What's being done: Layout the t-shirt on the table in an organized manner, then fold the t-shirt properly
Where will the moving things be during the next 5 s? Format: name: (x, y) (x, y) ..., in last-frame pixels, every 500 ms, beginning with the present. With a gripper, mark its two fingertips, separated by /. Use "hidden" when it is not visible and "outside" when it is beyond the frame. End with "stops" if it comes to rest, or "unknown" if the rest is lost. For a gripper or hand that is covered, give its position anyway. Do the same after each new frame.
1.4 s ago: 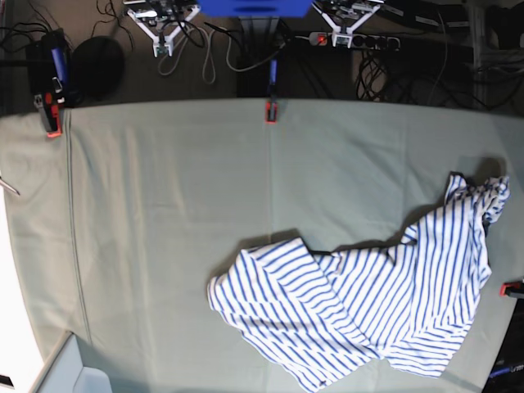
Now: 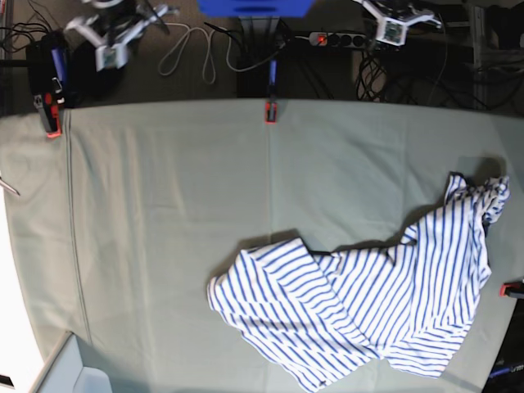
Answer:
blue and white striped t-shirt: (375, 296) (375, 296) (375, 296) (375, 296) (375, 296) (372, 295) (317, 263) (264, 231) (264, 231) (264, 231) (277, 240)
robot's left gripper: (372, 43)/(372, 43) (424, 104)/(419, 104) (486, 118)/(471, 126) (487, 119)/(472, 128) (493, 108)/(465, 123) (494, 114)/(465, 130) (493, 144)/(466, 162) (444, 149)/(415, 165) (433, 141)/(407, 158) (417, 150)/(413, 152) (479, 242)/(477, 243)
robot's right gripper: (134, 52)/(132, 52) (118, 121)/(116, 121) (156, 190)/(138, 194) (235, 249)/(212, 257) (267, 260)/(244, 267) (255, 248)/(253, 248) (131, 235)/(129, 235) (86, 170)/(85, 170) (87, 166)/(85, 166) (88, 162)/(86, 162) (99, 161)/(98, 161)

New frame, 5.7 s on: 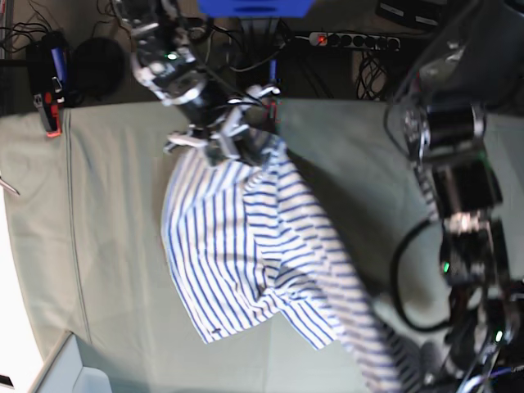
blue and white striped t-shirt: (266, 254) (278, 254) (285, 253) (287, 252) (287, 252) (286, 253) (286, 255) (284, 271) (299, 280) (318, 288) (355, 272)
robot's left gripper: outside outside (464, 312)/(444, 337) (470, 182)/(452, 205) (465, 160)/(446, 182) (463, 160)/(444, 182) (463, 165)/(444, 188) (379, 182)/(355, 199) (313, 177)/(287, 190) (339, 205)/(338, 207) (506, 271)/(505, 273)
robot's right gripper: (257, 160)/(256, 161) (301, 137)/(288, 148) (253, 183)/(231, 197) (265, 252)/(240, 265) (279, 262)/(253, 273) (296, 231)/(271, 243) (302, 239)/(300, 241) (270, 296)/(267, 297) (272, 281)/(269, 283) (274, 287)/(271, 288) (249, 287)/(247, 287)

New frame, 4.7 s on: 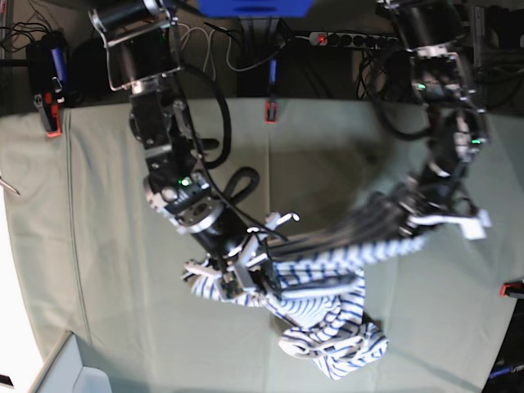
blue and white striped t-shirt: (325, 291) (374, 260) (423, 229) stops
robot's left gripper: (414, 232)/(412, 234) (518, 236)/(517, 238) outside outside outside outside outside (483, 167)/(454, 172) (449, 224)/(419, 234) (404, 218)/(374, 223) (383, 214)/(383, 214)
robot's right gripper: (270, 291)/(267, 293) (280, 216)/(278, 216) (289, 228)/(274, 236) (328, 229)/(304, 245) (381, 200)/(359, 225) (374, 192)/(354, 217) (343, 206)/(319, 228) (339, 206)/(315, 227) (336, 201)/(312, 223) (313, 204)/(289, 224) (290, 202)/(266, 220)

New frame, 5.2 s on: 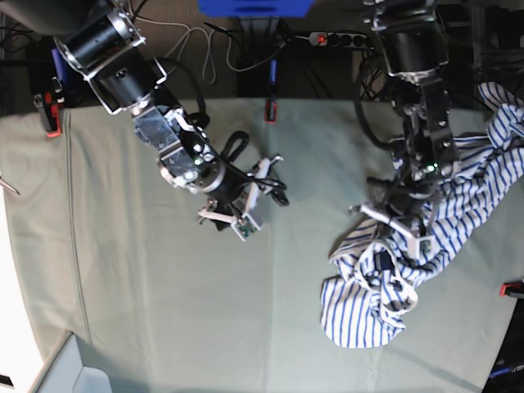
blue and white striped t-shirt: (424, 227) (424, 227) (424, 227) (424, 226) (412, 221) (362, 204) (341, 198) (337, 196) (337, 196) (337, 196) (311, 212)
robot's left gripper: (382, 228)/(382, 228) (417, 229)/(378, 232) (407, 227)/(364, 231) (380, 220)/(379, 220) (327, 234)/(325, 233) (181, 203)/(180, 202) (180, 183)/(166, 166) (320, 198)/(298, 189) (445, 171)/(426, 174) (468, 161)/(449, 166) (468, 162)/(450, 167)
robot's right gripper: (285, 202)/(260, 220) (281, 203)/(256, 221) (280, 202)/(256, 220) (280, 199)/(256, 217) (236, 232)/(208, 243) (161, 275)/(132, 279) (147, 270)/(118, 273) (180, 255)/(151, 264) (236, 249)/(211, 262) (234, 250)/(209, 262) (208, 272)/(206, 273)

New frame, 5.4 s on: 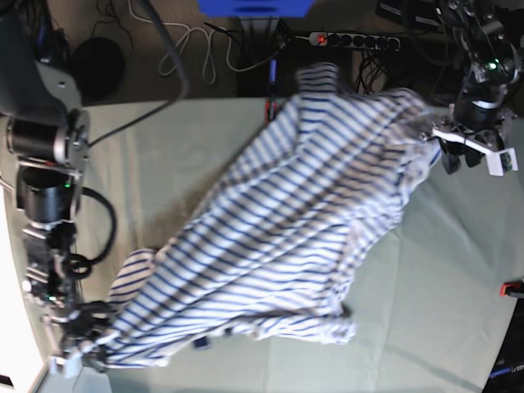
blue and white striped t-shirt: (289, 225) (279, 229) (268, 232) (270, 237) (274, 242) (287, 262) (286, 263) (285, 263) (285, 263) (280, 264) (284, 262)
robot's left gripper: (468, 162)/(449, 168) (422, 154)/(400, 160) (420, 182)/(399, 190) (382, 187)/(379, 188) (447, 276)/(446, 277) (455, 334)/(454, 335) (478, 290)/(449, 313) (402, 162)/(372, 182) (364, 158)/(334, 174) (391, 167)/(390, 168) (465, 174)/(464, 175)
robot's right gripper: (108, 355)/(106, 355) (71, 333)/(69, 333) (77, 318)/(75, 318) (77, 315)/(75, 314) (79, 303)/(77, 302) (98, 291)/(96, 290) (88, 285)/(70, 281) (91, 262)/(71, 261) (94, 236)/(75, 236) (102, 231)/(82, 230) (128, 223)/(108, 221)

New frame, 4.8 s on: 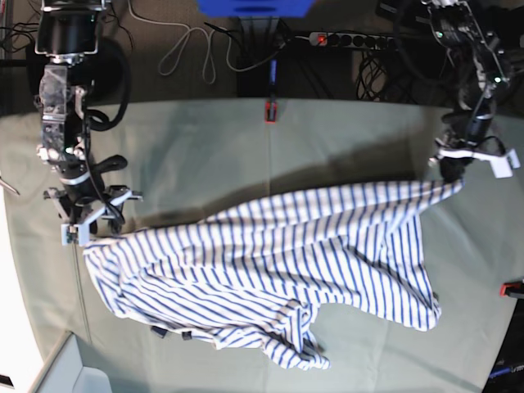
blue and white striped t-shirt: (277, 265) (296, 258) (309, 255) (312, 258) (316, 261) (318, 264) (318, 268) (319, 266) (319, 263) (319, 244) (319, 229)
robot's left gripper: (449, 176)/(448, 176) outside outside outside outside outside outside outside outside outside outside
robot's right gripper: (118, 232)/(98, 230) (135, 205)/(116, 203) (184, 183)/(161, 186) (184, 189)/(155, 191) (171, 206)/(168, 207) (168, 293)/(165, 293) (190, 276)/(162, 278) (190, 224)/(163, 225) (195, 213)/(193, 213) (184, 209)/(182, 210) (152, 170)/(150, 171)

